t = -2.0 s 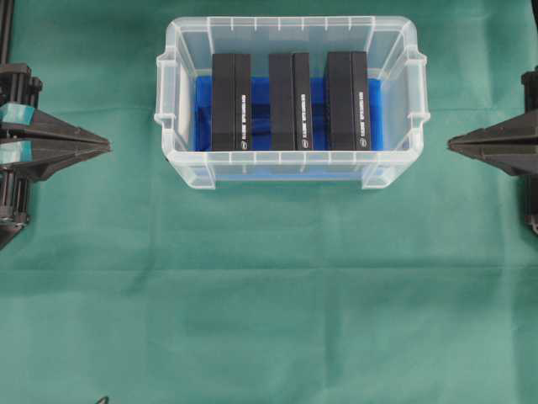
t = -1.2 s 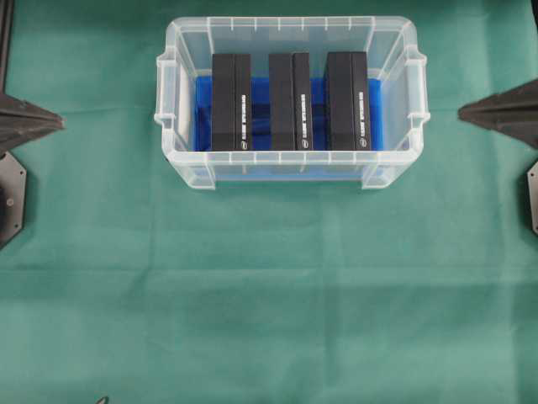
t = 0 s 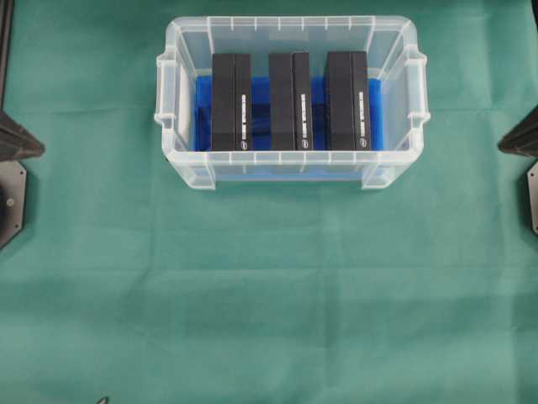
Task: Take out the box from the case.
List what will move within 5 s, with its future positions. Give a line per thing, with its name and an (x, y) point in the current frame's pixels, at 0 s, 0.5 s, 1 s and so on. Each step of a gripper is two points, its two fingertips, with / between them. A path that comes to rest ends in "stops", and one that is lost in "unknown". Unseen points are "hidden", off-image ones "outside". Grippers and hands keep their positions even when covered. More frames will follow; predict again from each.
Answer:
robot's left gripper: (36, 144)/(36, 145) (23, 158)/(23, 159) (21, 154)/(21, 154) (5, 148)/(6, 148) (9, 130)/(10, 131) (13, 80)/(14, 80) (17, 78)/(22, 78) outside/(50, 80) stops
robot's right gripper: (507, 151)/(507, 148) outside outside outside outside outside outside (536, 69)/outside (526, 74)/(534, 74) (497, 75)/outside (497, 72)/outside

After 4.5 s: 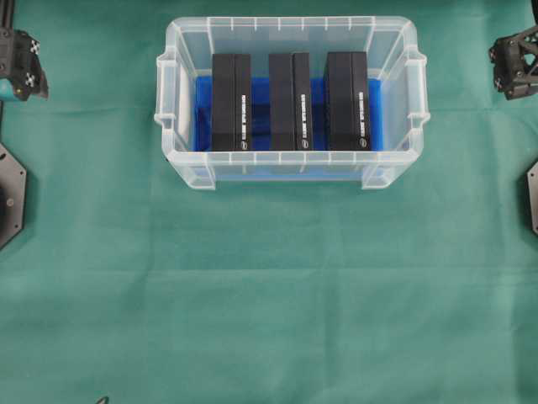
robot's right gripper: (497, 75)/outside (497, 72)/outside (496, 72)/outside (467, 65)/(534, 66) (389, 52)/(456, 52) (321, 69)/(386, 69) (265, 66)/(329, 67) (263, 70)/(328, 70) (262, 74)/(327, 73) stops

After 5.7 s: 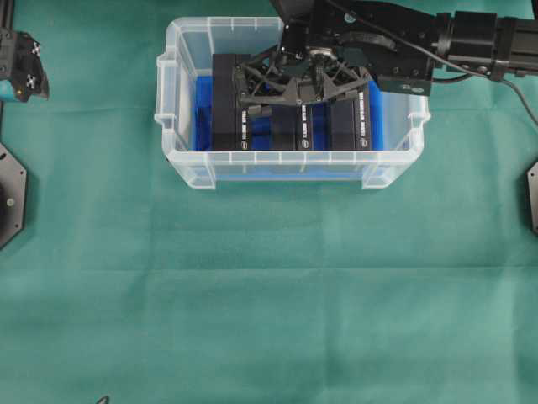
black camera box: (291, 109) (291, 109) (291, 109) (293, 109) (294, 109) (297, 107) (300, 98) (302, 86) (306, 74) (307, 66) (308, 66)
robot's right gripper: (260, 98)/(319, 97) (260, 98)/(318, 97) (264, 103)/(322, 102) (264, 104)/(321, 104) (272, 104)/(312, 106) (275, 103)/(316, 104) (278, 92)/(321, 94) (277, 70)/(323, 74) (279, 54)/(330, 58) (280, 41)/(334, 46) (281, 42)/(334, 47)

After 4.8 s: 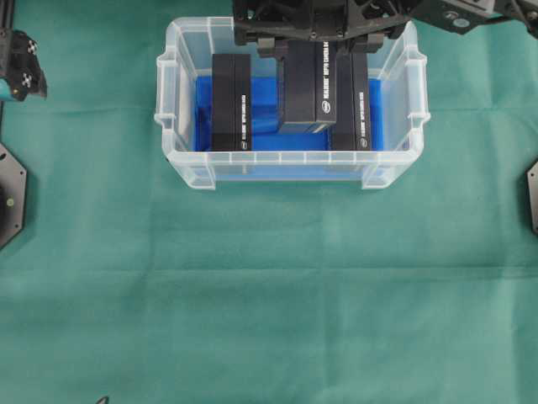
black camera box: (308, 66) (308, 66) (308, 66) (307, 79) (306, 110) (306, 170) (309, 243) (306, 247) (299, 261) (301, 265) (297, 270)
robot's right gripper: (281, 42)/(334, 47) (280, 42)/(334, 47) (280, 42)/(334, 47) (281, 41)/(334, 46) (278, 76)/(333, 78) (273, 155)/(328, 157) (280, 225)/(337, 227) (276, 230)/(331, 231) (275, 248)/(323, 248) (281, 254)/(323, 255) (274, 260)/(322, 262)

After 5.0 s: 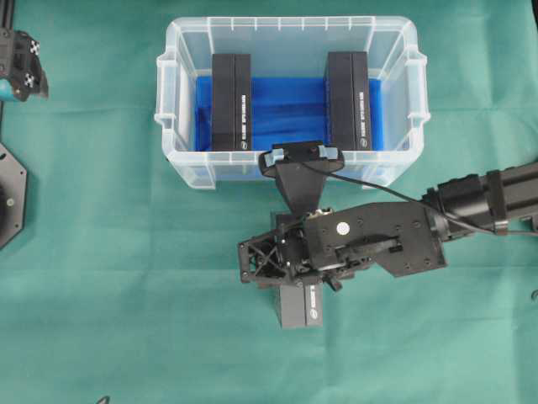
robot's right gripper: (275, 260)/(321, 261) (269, 264)/(328, 265) (273, 258)/(333, 259) (266, 234)/(334, 236) (269, 226)/(338, 227) (333, 230)/(405, 228) (438, 220)/(508, 218) (470, 208)/outside (480, 117)/outside (478, 68)/outside (478, 69)/outside

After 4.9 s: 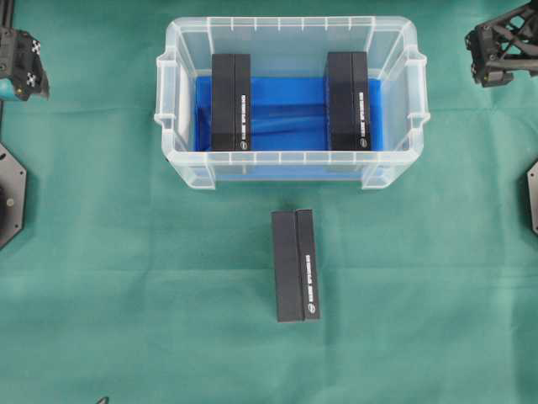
robot's left gripper: outside/(48, 80) (43, 76)/(106, 81) (160, 70)/(223, 76) (196, 66)/(261, 74) (195, 66)/(260, 74) (194, 66)/(259, 74) (195, 70)/(259, 78) (196, 79)/(257, 85) (203, 87)/(261, 93) (207, 95)/(261, 101) (206, 97)/(259, 102)

